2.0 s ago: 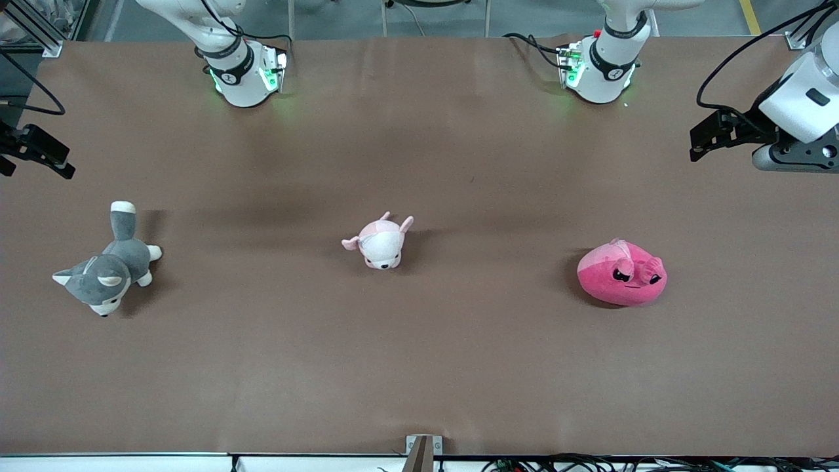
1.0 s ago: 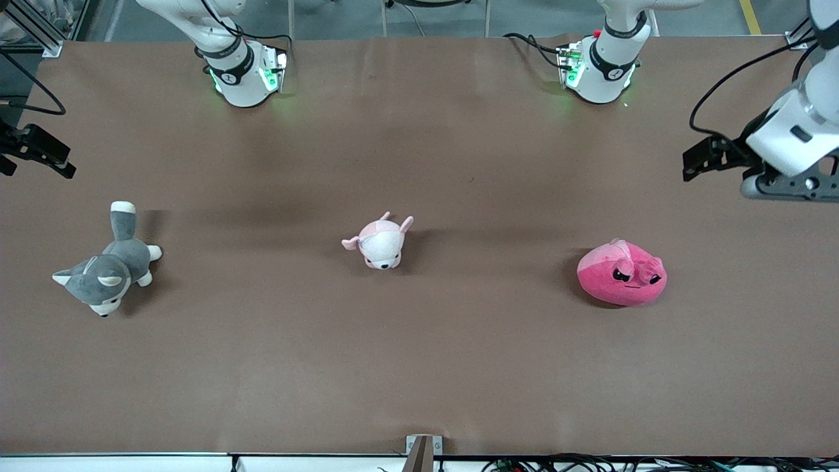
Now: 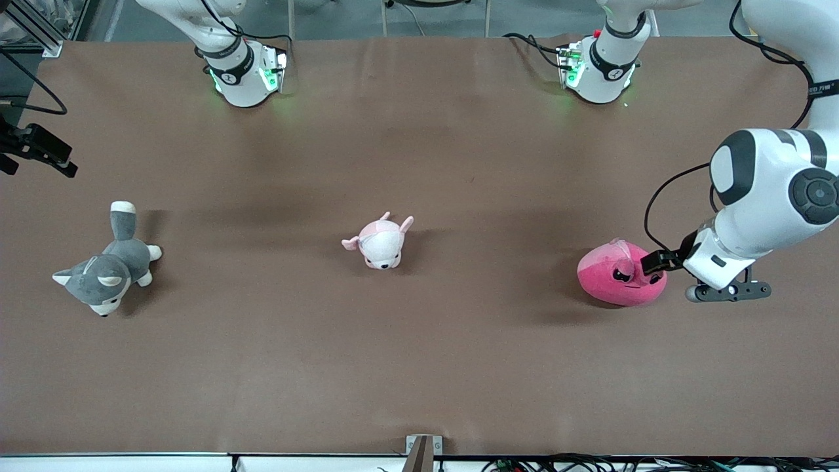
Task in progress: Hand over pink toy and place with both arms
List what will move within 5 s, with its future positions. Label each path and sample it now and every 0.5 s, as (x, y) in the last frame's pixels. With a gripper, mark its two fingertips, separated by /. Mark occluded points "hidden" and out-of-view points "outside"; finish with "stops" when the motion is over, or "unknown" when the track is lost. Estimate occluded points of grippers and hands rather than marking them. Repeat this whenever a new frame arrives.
bright pink round plush toy: (621, 274) (621, 274) (620, 275) (602, 272) (541, 237) (447, 208) (360, 196) (321, 196) (310, 201) (304, 205) (304, 205)
robot's left gripper: (648, 272)/(688, 269) (643, 275)/(669, 270) (648, 273)/(654, 272) (627, 258)/(631, 258) (571, 228)/(575, 228) (466, 189)/(470, 189) (352, 163)/(356, 163) (314, 174)/(318, 173) (305, 181)/(308, 180) stops
robot's right gripper: (17, 170)/(72, 173) (23, 173)/(78, 175) (26, 170)/(81, 172) (28, 169)/(82, 171) (64, 177)/(105, 175) (103, 187)/(132, 183) (133, 187)/(158, 180) (166, 180)/(192, 174) (211, 186)/(236, 182) (239, 191)/(265, 187) (252, 190)/(278, 186)

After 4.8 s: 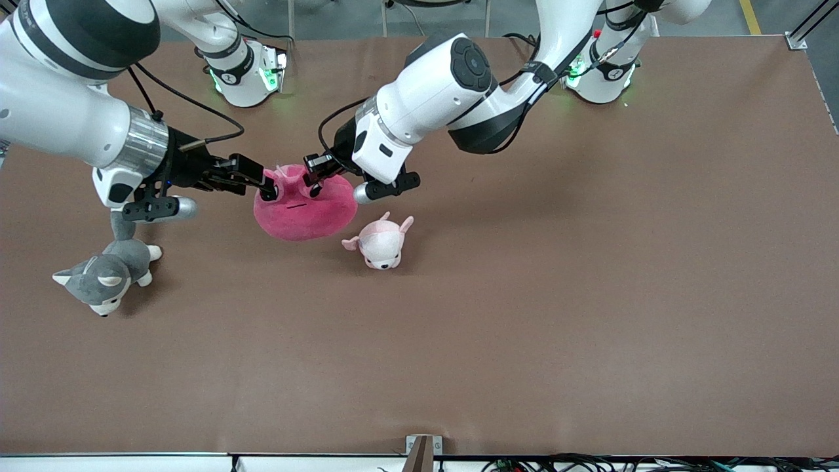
bright pink round plush toy: (304, 205) (304, 204) (302, 203) (301, 203) (299, 205) (293, 209) (250, 229) (235, 243) (237, 252) (242, 256) (245, 259)
robot's left gripper: (305, 183)/(309, 182) (304, 184)/(308, 183) (302, 183)/(305, 182) (302, 184)/(306, 183) (296, 187)/(310, 184) (322, 209)/(364, 203) (455, 239)/(502, 231) (614, 251)/(670, 246) (701, 209)/(765, 206) (703, 155)/(764, 152) (704, 162)/(763, 158)
robot's right gripper: (246, 190)/(272, 186) (255, 189)/(281, 185) (273, 185)/(280, 184) (274, 185)/(279, 184) (272, 185)/(277, 184) (271, 184)/(276, 183) (219, 211)/(224, 211) (207, 232)/(211, 232) (212, 242)/(216, 242) (217, 246)/(220, 247) (219, 247)/(222, 248)

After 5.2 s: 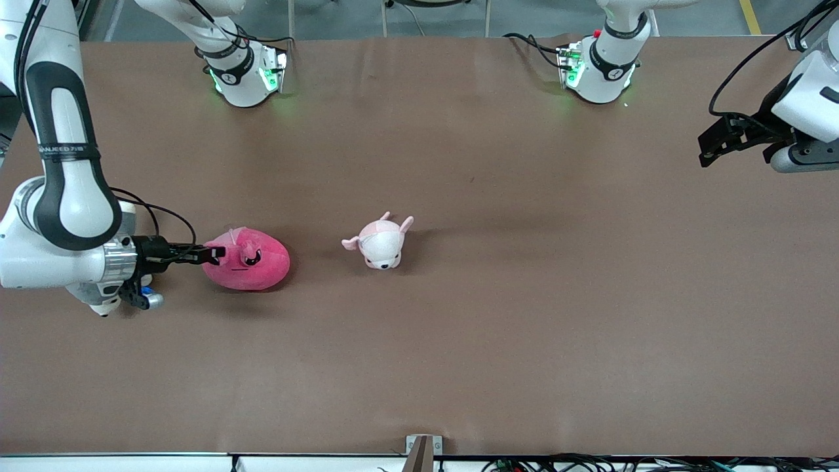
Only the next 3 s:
robot's right gripper: (220, 250)/(223, 251) (215, 255)/(222, 257) (147, 253)/(174, 257) (73, 235)/(122, 237) (12, 210)/(70, 214) (3, 194)/(62, 198) (18, 176)/(75, 180)

